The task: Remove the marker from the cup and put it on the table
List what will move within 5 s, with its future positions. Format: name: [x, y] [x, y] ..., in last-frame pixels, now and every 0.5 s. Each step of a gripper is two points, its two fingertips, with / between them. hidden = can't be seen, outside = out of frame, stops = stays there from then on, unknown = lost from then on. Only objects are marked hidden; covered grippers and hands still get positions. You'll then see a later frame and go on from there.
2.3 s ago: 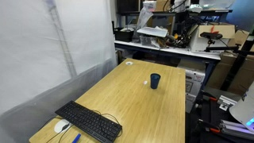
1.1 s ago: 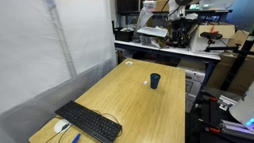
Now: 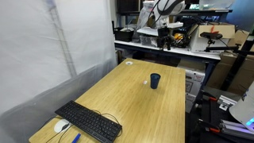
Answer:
gripper: [169, 50]/[163, 53] [168, 52]/[162, 55] [164, 59]/[158, 62] [161, 62]/[154, 65] [160, 65]/[154, 66] [159, 69]/[154, 71] [158, 71]/[153, 73] [159, 74]/[153, 75] [157, 76]/[154, 77] [159, 77]/[155, 79] [160, 79]/[157, 80]

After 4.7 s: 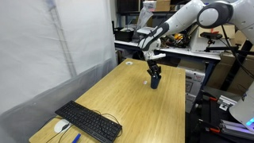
black and white marker: hidden hidden hidden [154, 76] [153, 68] [149, 67] [142, 77] [141, 82] [143, 87] [145, 91] [147, 91]
gripper: [160, 79]/[156, 80] [160, 79]/[157, 81] [159, 80]/[157, 80] [157, 74]/[156, 75] [157, 66]/[156, 66] [153, 63]/[151, 63] [146, 76]/[145, 77] [146, 81]/[144, 82] [148, 87]/[147, 88] [150, 89]/[147, 91] [151, 84]/[145, 88]

